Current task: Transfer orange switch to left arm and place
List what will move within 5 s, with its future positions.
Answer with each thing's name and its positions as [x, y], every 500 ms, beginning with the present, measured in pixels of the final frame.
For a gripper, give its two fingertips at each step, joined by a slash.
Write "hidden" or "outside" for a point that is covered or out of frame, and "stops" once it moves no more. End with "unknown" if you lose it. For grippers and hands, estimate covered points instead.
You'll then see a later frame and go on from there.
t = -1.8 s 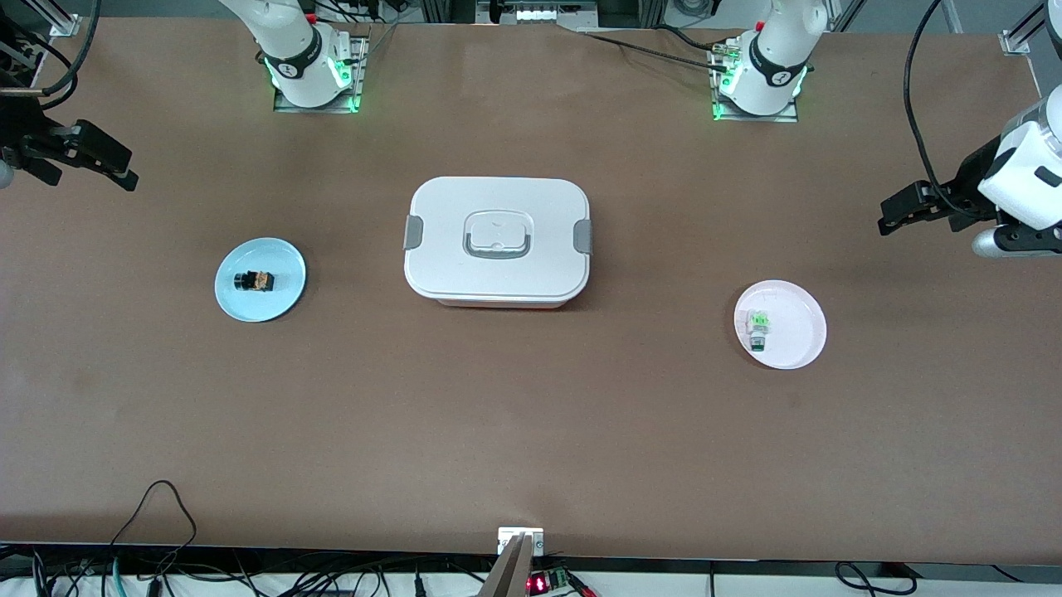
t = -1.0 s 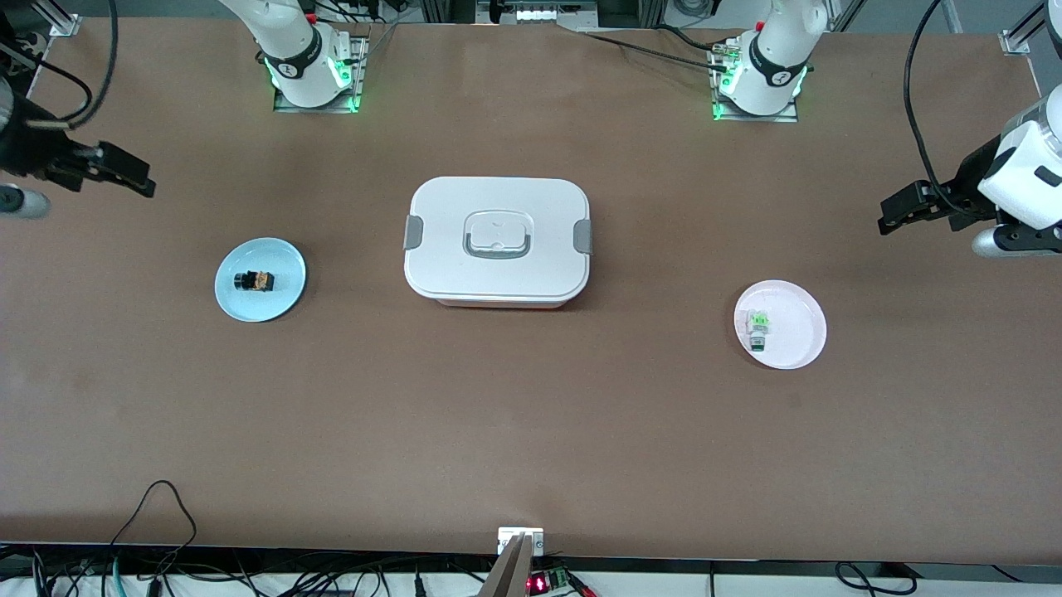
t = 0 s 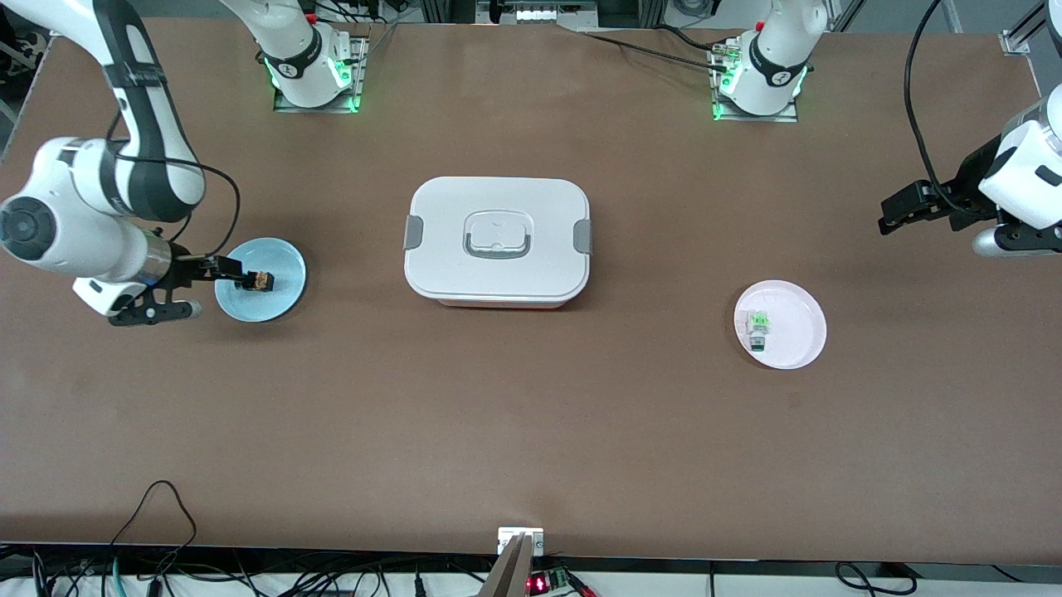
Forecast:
orange and black switch: [254, 280] [254, 280] [254, 280] [254, 280] [254, 280] [256, 283] [294, 274] [383, 242] [472, 210] [543, 180] [611, 150]
robot's left gripper: [883, 229]/[948, 226] [883, 229]/[948, 226] [884, 229]/[949, 226] [885, 229]/[950, 226] [887, 229]/[952, 226] [890, 229]/[954, 225] [894, 229]/[958, 225] [868, 231]/[922, 232] [831, 222]/[854, 225] [769, 208]/[774, 203] [667, 203]/[676, 186]
robot's right gripper: [190, 282]/[237, 276] [222, 292]/[265, 286] [233, 285]/[274, 279] [232, 282]/[272, 276] [238, 281]/[269, 278] [229, 290]/[262, 286] [256, 301]/[294, 289] [339, 294]/[373, 269] [460, 238]/[490, 200] [531, 203]/[560, 159] [609, 171]/[641, 124]

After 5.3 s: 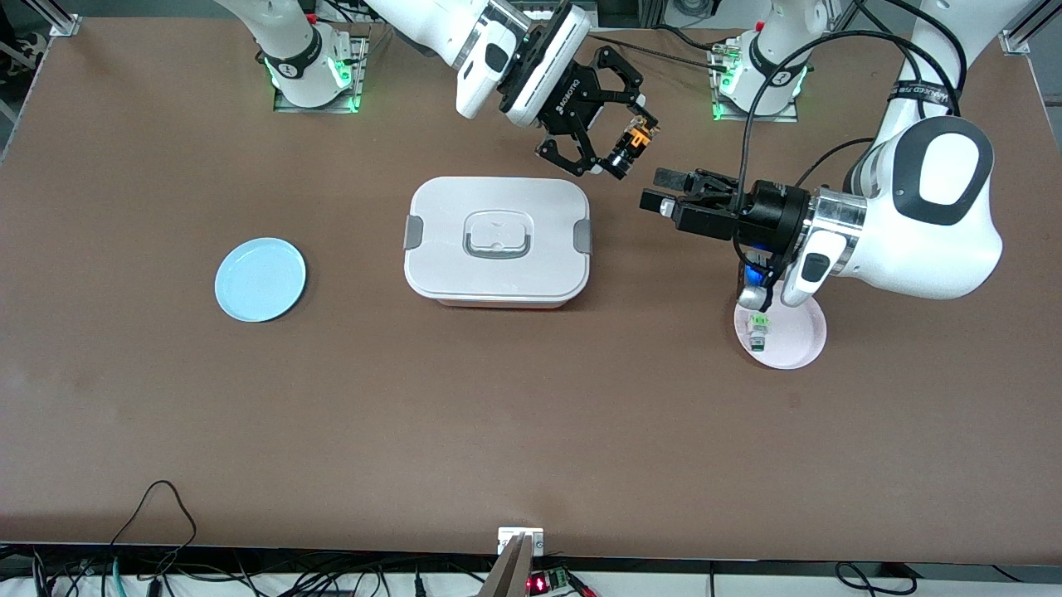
orange and black switch: [629, 149] [629, 149] [629, 149] [631, 148] [646, 153] [662, 159] [692, 177] [740, 212] [784, 248] [807, 284] [801, 312]
robot's left gripper: [643, 197]/[655, 177] [633, 181]/[649, 161] [624, 156]/[642, 141] [620, 150]/[636, 137] [620, 141]/[629, 133] [622, 140]/[631, 132] [693, 180]/[695, 170] [727, 220]/[733, 209] [777, 246]/[794, 244] [803, 282]/[825, 282] [792, 306]/[813, 305]
robot's right gripper: [622, 174]/[653, 127] [622, 174]/[654, 126] [622, 174]/[654, 126] [623, 173]/[654, 126] [624, 171]/[656, 124] [626, 170]/[658, 123] [618, 175]/[661, 112] [576, 211]/[622, 155] [399, 272]/[446, 236] [270, 251]/[326, 227] [188, 247]/[250, 236]

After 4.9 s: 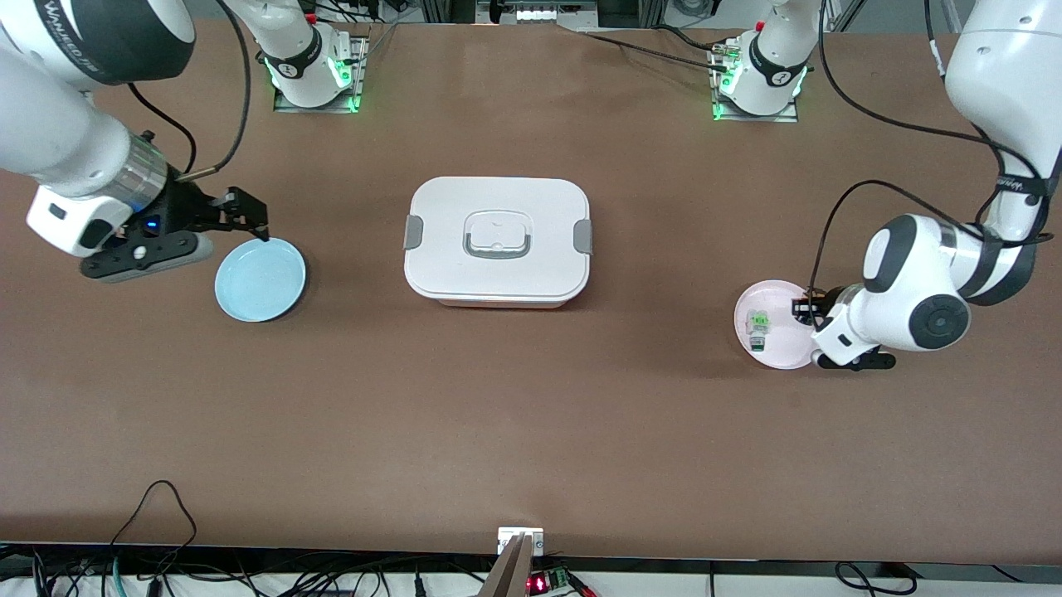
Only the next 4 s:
robot's left gripper: [798, 303]/[820, 303] [780, 316]/[802, 315] [775, 325]/[797, 324] [786, 342]/[832, 340] [843, 320]/[904, 323] [879, 259]/[949, 262] [875, 217]/[946, 220] [864, 218]/[931, 219] [864, 216]/[931, 217]
robot's right gripper: [204, 251]/[264, 236] [147, 224]/[212, 223] [126, 212]/[192, 214] [113, 201]/[179, 205] [113, 193]/[179, 197] stops

